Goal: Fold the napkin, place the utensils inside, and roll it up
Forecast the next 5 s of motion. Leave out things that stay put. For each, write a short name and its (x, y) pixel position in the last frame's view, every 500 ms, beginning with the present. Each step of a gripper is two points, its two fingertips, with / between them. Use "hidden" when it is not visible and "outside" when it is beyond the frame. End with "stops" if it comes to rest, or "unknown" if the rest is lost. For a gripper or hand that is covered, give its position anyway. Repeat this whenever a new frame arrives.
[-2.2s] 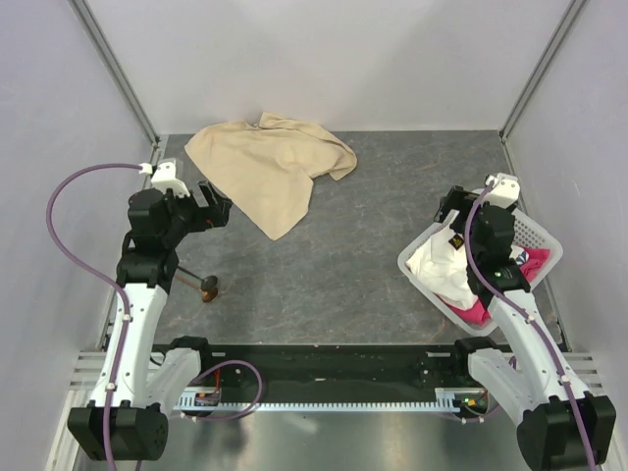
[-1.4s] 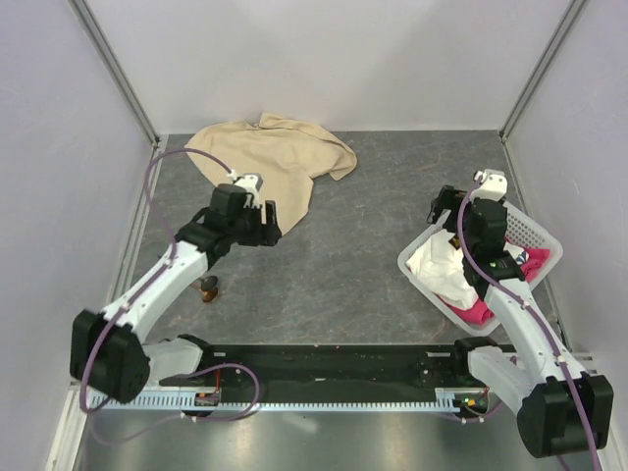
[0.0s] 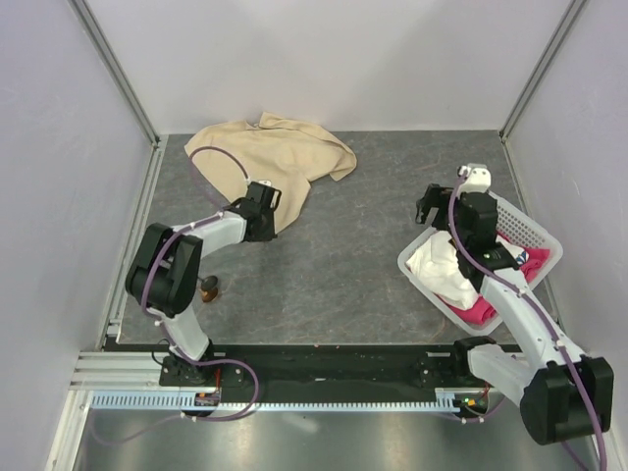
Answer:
beige cloth napkin: (269, 165) (263, 173) (260, 176) (259, 177) (261, 183) (265, 191) (265, 192) (265, 192) (265, 191) (267, 189) (278, 194)
robot's left gripper: (267, 237)/(267, 237) (226, 229)/(226, 229) (226, 234)/(226, 234) (226, 235)/(226, 235) (206, 228)/(206, 228) (204, 232)/(204, 232) (208, 233)/(208, 233) (208, 233)/(208, 233) (208, 233)/(208, 233) (211, 234)/(211, 234) (191, 194)/(191, 194)
robot's right gripper: (418, 201)/(449, 204) (350, 197)/(376, 193) (340, 195)/(360, 194) (346, 184)/(360, 186) (358, 178)/(358, 178) (385, 180)/(400, 182) (362, 225)/(378, 223) (363, 227)/(377, 225) (364, 225)/(371, 224) (367, 221)/(367, 221) (383, 182)/(383, 182)

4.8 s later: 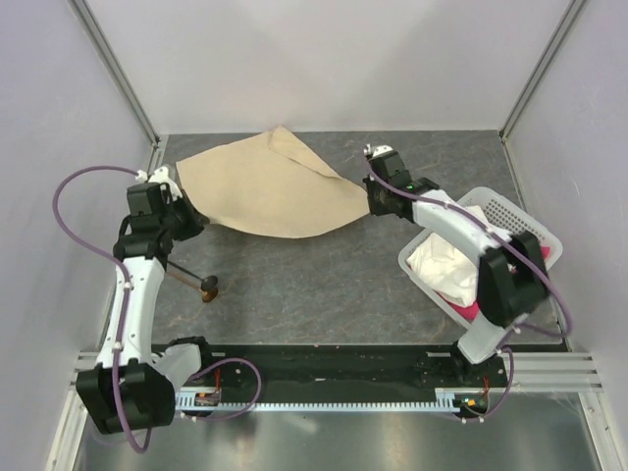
beige cloth napkin: (269, 187) (289, 203) (278, 202) (280, 190) (294, 172) (293, 221) (297, 237) (297, 238) (297, 238) (307, 231) (312, 226)
robot's left gripper: (207, 220)/(207, 220) (167, 176)/(167, 176) (178, 146)/(178, 146) (171, 123)/(171, 123) (135, 133)/(135, 133) (204, 142)/(204, 142) (194, 154)/(219, 141) (194, 198)/(222, 186) (188, 207)/(217, 196) stops
robot's right gripper: (374, 207)/(374, 207) (404, 164)/(404, 164) (386, 124)/(386, 124) (395, 103)/(395, 103) (463, 88)/(463, 88) (364, 118)/(364, 118) (340, 153)/(365, 147) (298, 220)/(321, 209) (312, 236)/(336, 228) (328, 221)/(353, 216) (298, 235)/(320, 221)

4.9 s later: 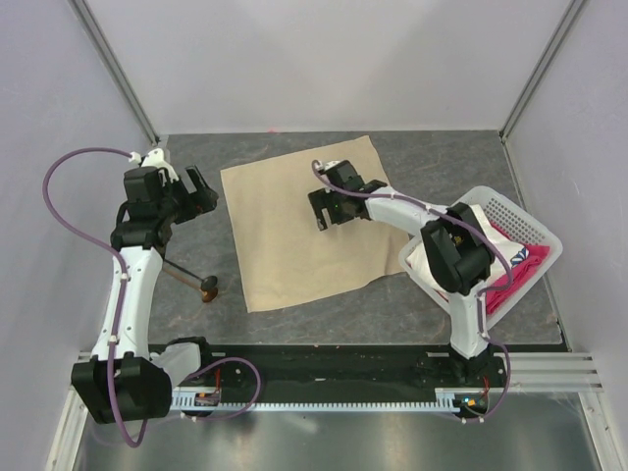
beige cloth napkin: (312, 226) (312, 226) (312, 226) (312, 226) (312, 226) (306, 229) (308, 224) (316, 212) (323, 203) (327, 198) (328, 195)
robot's left gripper: (186, 206)/(215, 195) (167, 209)/(197, 194) (157, 210)/(188, 194) (160, 209)/(190, 194) (160, 209)/(190, 194) (160, 209)/(190, 194) (160, 209)/(190, 194) (162, 210)/(192, 194) (167, 211)/(196, 196) stops
robot's right gripper: (320, 225)/(344, 215) (253, 307)/(265, 286) (248, 316)/(255, 302) (249, 311)/(252, 304) (249, 310)/(249, 310) (239, 315)/(239, 315) (260, 263)/(260, 263) (305, 211)/(305, 211) (329, 174)/(329, 174) (343, 154)/(343, 154) (350, 147)/(350, 147)

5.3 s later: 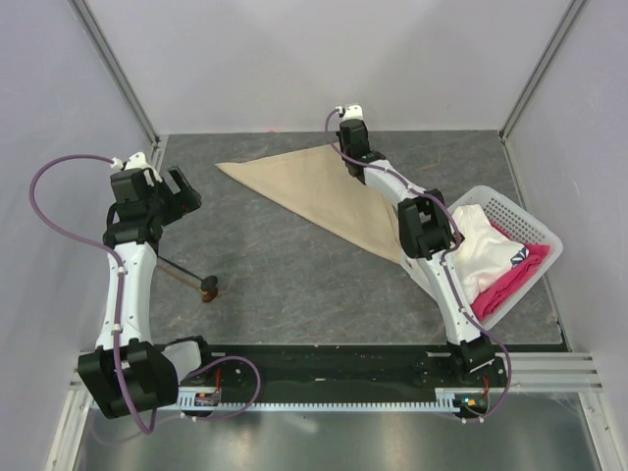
beige cloth napkin: (329, 193) (330, 190) (330, 190) (330, 190) (330, 190) (330, 190) (330, 191) (320, 206) (304, 234) (300, 241) (300, 241)
robot's right gripper: (353, 144)/(353, 144) (355, 140)/(355, 140) (339, 144)/(362, 137) (300, 182)/(311, 171) (313, 213)/(318, 207) (316, 219)/(320, 213) (316, 216)/(316, 216) (305, 224)/(305, 224) (264, 267)/(271, 261) (321, 188)/(332, 183) (340, 190)/(348, 186)

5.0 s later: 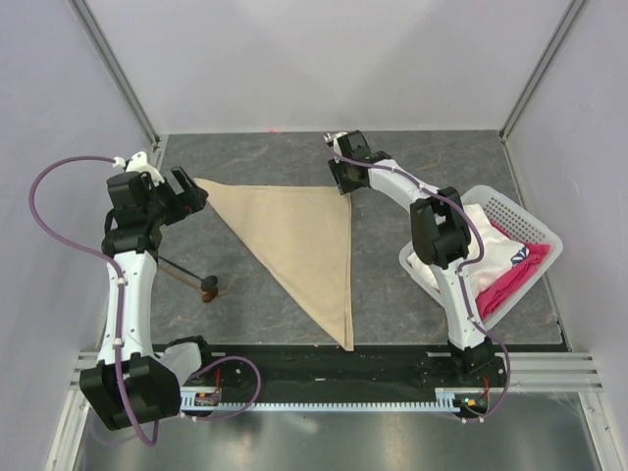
robot's left gripper: (177, 205)/(205, 193) (178, 205)/(206, 193) (178, 205)/(206, 193) (178, 205)/(206, 193) (180, 205)/(207, 193) (180, 205)/(207, 192) (180, 205)/(207, 192) (180, 205)/(208, 192) (181, 205)/(208, 192) (180, 223)/(205, 207) (175, 265)/(190, 248)

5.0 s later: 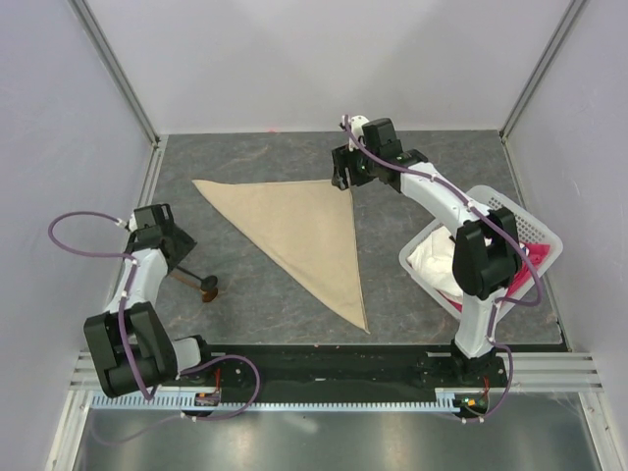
black spoon: (193, 275) (194, 273) (199, 267) (228, 268) (250, 273) stops
robot's left gripper: (174, 264)/(190, 247) (182, 274)/(193, 261) (193, 261)/(193, 261) (223, 260)/(223, 260) (247, 263)/(247, 263) (234, 268)/(256, 248) (183, 212)/(207, 192) (181, 216)/(204, 198) stops
robot's right gripper: (333, 182)/(351, 175) (329, 191)/(346, 184) (329, 193)/(346, 186) (323, 201)/(340, 194) (307, 217)/(323, 208) (297, 230)/(313, 220) (273, 227)/(290, 215) (275, 250)/(289, 238) (251, 283)/(263, 266) stops

